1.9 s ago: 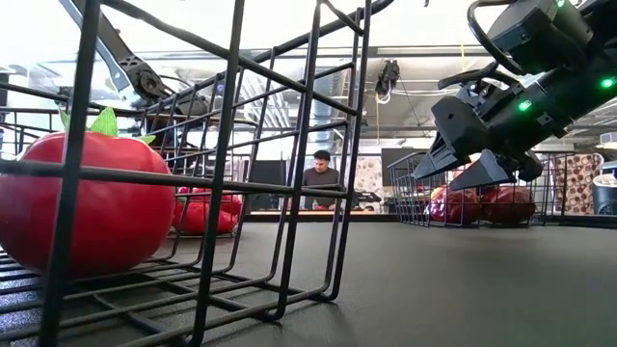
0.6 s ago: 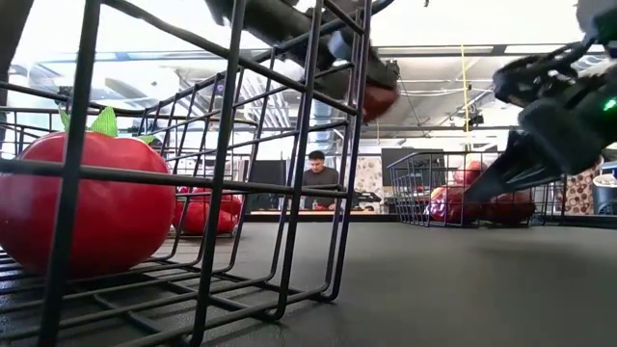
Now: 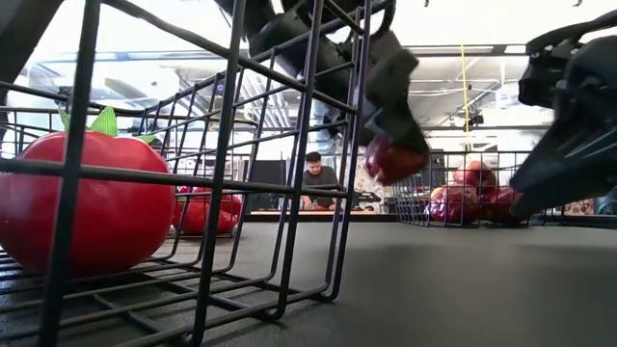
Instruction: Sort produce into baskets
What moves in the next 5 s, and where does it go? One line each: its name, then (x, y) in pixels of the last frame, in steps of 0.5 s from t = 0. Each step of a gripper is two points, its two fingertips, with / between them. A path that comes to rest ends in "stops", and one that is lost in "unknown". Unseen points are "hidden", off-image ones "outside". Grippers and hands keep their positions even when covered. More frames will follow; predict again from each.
dark red potato: (396, 159) (385, 209) (386, 207) (385, 208) (388, 198) (399, 170) (437, 109) (443, 150) (422, 196) (417, 206) (417, 206)
dark red potato: (474, 179) (474, 179) (474, 179) (474, 179) (474, 179) (474, 179) (474, 179) (473, 179) (482, 196) (485, 202) (485, 202)
left gripper: (382, 166)/(426, 157) (380, 187)/(415, 183) (387, 133)/(412, 114) (339, 93)/(366, 90) (304, 67)/(331, 69) (269, 51)/(298, 52) (225, 62)/(260, 59) (208, 88)/(243, 85) (190, 111)/(226, 109) (192, 139)/(230, 136) (197, 163)/(235, 160)
right gripper: (510, 183)/(512, 212) (487, 169)/(495, 196) (422, 143)/(428, 153) (390, 174)/(391, 195) (389, 186)/(389, 208) (401, 170)/(402, 191) (431, 107)/(435, 119) (432, 156)/(463, 150) (424, 141)/(453, 137) (406, 133)/(432, 139) (381, 144)/(404, 154)

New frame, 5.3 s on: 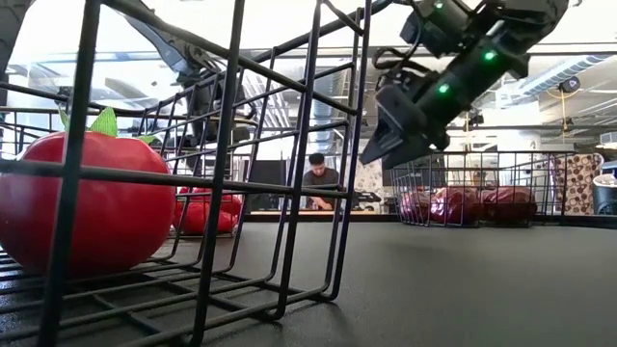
red tomato with green leaves: (83, 203) (85, 203) (96, 203) (94, 203) (93, 203) (141, 204) (156, 204) (162, 205) (162, 205) (149, 205) (137, 205)
red tomato with green leaves: (214, 200) (214, 200) (214, 200) (214, 200) (216, 200) (221, 198) (222, 198) (235, 143) (240, 40) (208, 54) (176, 68)
black wire basket: (178, 173) (180, 173) (188, 173) (188, 173) (190, 173) (203, 173) (208, 173) stops
red tomato: hidden hidden (44, 210) (43, 210) (39, 210) (73, 211) (85, 211) stops
left gripper: (200, 176)/(237, 173) (202, 189)/(237, 186) (202, 191)/(235, 189) (191, 191)/(229, 189) (198, 196)/(233, 195) (205, 198)/(238, 196) (206, 199)/(239, 197) (220, 145)/(252, 143) (218, 42)/(258, 26) (178, 38)/(229, 27) (138, 35)/(199, 29)
right gripper: (361, 162)/(384, 168) (353, 173)/(372, 171) (351, 173)/(368, 171) (348, 176)/(363, 173) (338, 163)/(345, 165) (330, 159)/(336, 164) (330, 168)/(336, 173) (322, 160)/(328, 165) (315, 152)/(321, 156) (385, 127)/(386, 157) (455, 101)/(451, 159)

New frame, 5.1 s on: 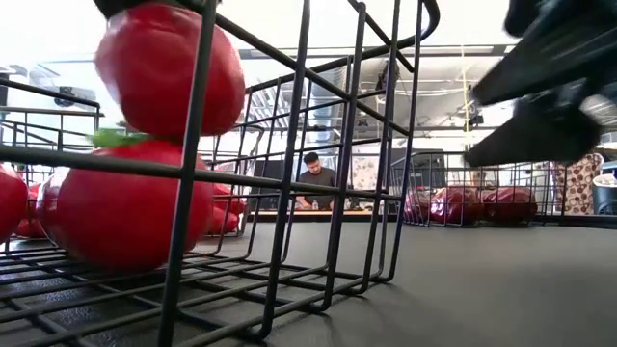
red tomato with green leaves: (134, 205) (149, 202) stops
red tomato with green leaves: (170, 70) (258, 202) (273, 202) stops
left gripper: (130, 34)/(193, 29) outside outside (198, 53)/(224, 60) (177, 131)/(210, 118) (214, 85)/(248, 88) (199, 45)/(227, 45) (177, 19)/(197, 10) (143, 53)/(149, 46) (131, 69)/(142, 104) (127, 55)/(152, 99)
right gripper: (469, 96)/(464, 159) (539, 56)/(508, 144) (494, 138)/(500, 147) (490, 152)/(530, 179) (465, 91)/(443, 128) (416, 198)/(424, 204) (392, 179)/(403, 200) (375, 155)/(387, 185) (405, 99)/(437, 94) (456, 31)/(522, 6) (489, 0)/(545, 0)

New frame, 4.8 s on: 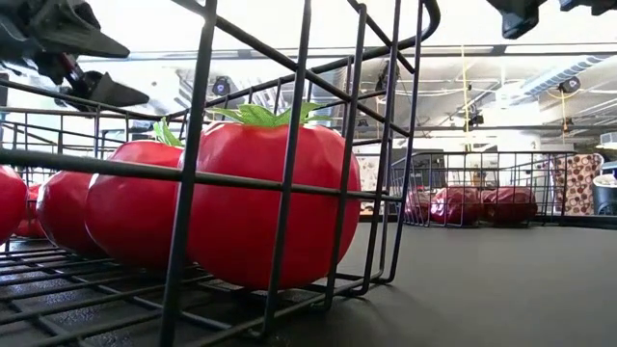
left gripper: (129, 53)/(149, 98) (124, 58)/(156, 101) (117, 41)/(160, 84) (120, 45)/(162, 85) (127, 69)/(164, 104) (129, 73)/(165, 108) stops
right gripper: (484, 0)/(545, 0) (498, 0)/(545, 0) (484, 65)/(518, 31) (483, 81)/(521, 52) stops

